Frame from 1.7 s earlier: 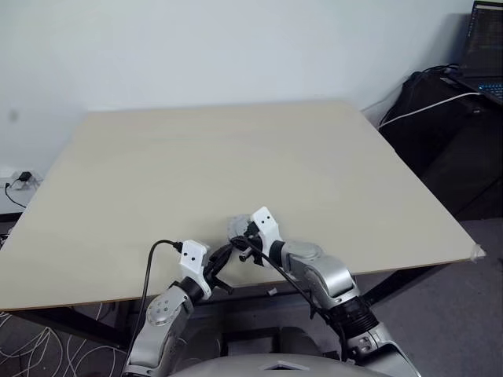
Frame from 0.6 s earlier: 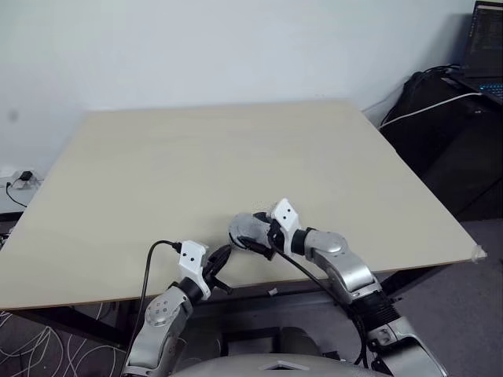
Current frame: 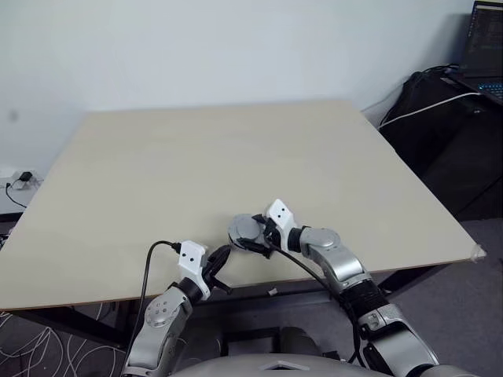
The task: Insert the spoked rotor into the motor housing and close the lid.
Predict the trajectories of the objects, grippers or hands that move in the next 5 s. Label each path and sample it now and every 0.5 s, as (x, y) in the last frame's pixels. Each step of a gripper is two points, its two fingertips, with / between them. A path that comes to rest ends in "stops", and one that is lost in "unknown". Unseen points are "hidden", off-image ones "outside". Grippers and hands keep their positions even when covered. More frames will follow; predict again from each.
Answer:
left gripper: (228, 245)/(230, 247) (228, 244)/(230, 246) (228, 245)/(230, 246) (228, 245)/(230, 247) (226, 242)/(228, 243) (221, 234)/(223, 236) (219, 223)/(221, 224) (231, 221)/(232, 223) (234, 224)/(236, 227) stops
right gripper: (237, 240)/(251, 217) (237, 237)/(252, 217) (237, 237)/(253, 219) (238, 239)/(254, 220) (238, 240)/(254, 221) (239, 240)/(254, 221) (238, 240)/(253, 221) (237, 240)/(253, 221) (237, 240)/(253, 221) (238, 237)/(254, 218) (238, 229)/(258, 211)

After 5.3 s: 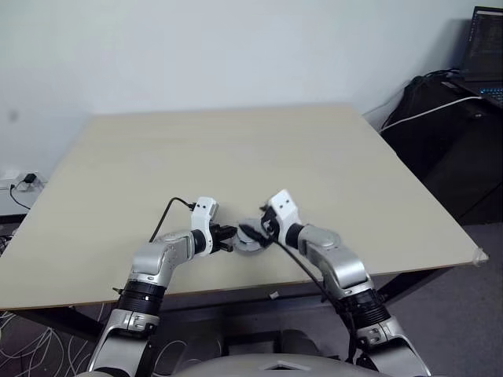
round gray lid: (251, 234) (251, 234) (251, 233) (250, 233) (248, 233) (244, 232) (243, 231) (243, 231) (241, 230) (243, 223) (237, 208)
gray motor housing: (251, 238) (251, 238) (251, 238) (250, 237) (248, 237) (244, 236) (243, 236) (243, 236) (241, 235) (243, 227) (237, 213)
left gripper: (237, 228)/(237, 231) (238, 228)/(237, 231) (238, 228)/(237, 231) (237, 227)/(236, 231) (235, 227)/(234, 230) (231, 225)/(230, 229) (229, 225)/(228, 229) (231, 220)/(231, 224) (232, 203)/(232, 207) (205, 232)/(205, 236) (212, 238)/(213, 243)
right gripper: (239, 225)/(260, 207) (253, 216)/(267, 210) (260, 228)/(265, 231) (252, 232)/(262, 237) (248, 230)/(260, 236) (246, 231)/(256, 239) (247, 232)/(254, 241) (248, 233)/(255, 242) (249, 232)/(256, 241) (253, 224)/(260, 234) (248, 210)/(255, 221)

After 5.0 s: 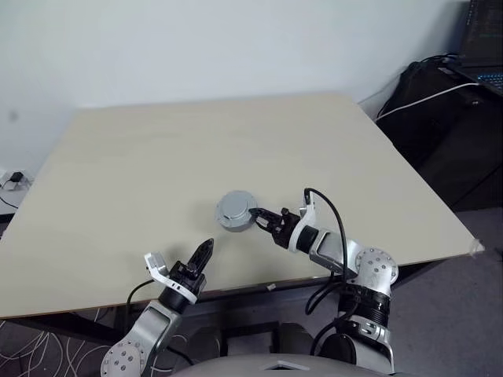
round gray lid: (237, 208) (229, 201) (223, 199) (225, 213) (214, 217) (208, 223) (207, 222) (191, 211) (176, 200) (176, 195) (175, 203)
gray motor housing: (237, 213) (229, 205) (224, 204) (226, 218) (215, 221) (209, 227) (208, 226) (192, 215) (177, 204) (176, 199) (175, 207)
left gripper: (212, 238)/(213, 243) (214, 230)/(216, 238) (213, 223)/(217, 235) (205, 219)/(211, 233) (209, 221)/(216, 238) (204, 221)/(211, 240) (202, 221)/(207, 237) (188, 209)/(191, 222) (174, 197)/(176, 208) (174, 190)/(176, 201) (173, 195)/(175, 207)
right gripper: (248, 210)/(255, 221) (241, 202)/(247, 214) (237, 201)/(243, 212) (237, 215)/(243, 225) (227, 219)/(234, 231) (222, 224)/(229, 236) (225, 226)/(235, 235) (239, 224)/(256, 223) (253, 223)/(277, 211) (254, 231)/(280, 216) (254, 230)/(280, 216)

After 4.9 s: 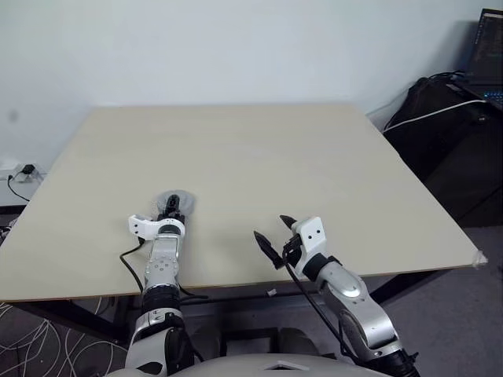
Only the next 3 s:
left gripper: (174, 195)/(175, 207) (172, 197)/(175, 210) (182, 237)/(193, 225) (175, 225)/(207, 228) (178, 225)/(211, 231) stops
right gripper: (254, 230)/(280, 215) (253, 232)/(279, 218) (256, 232)/(282, 218) (277, 235)/(306, 224) (284, 232)/(317, 223) stops

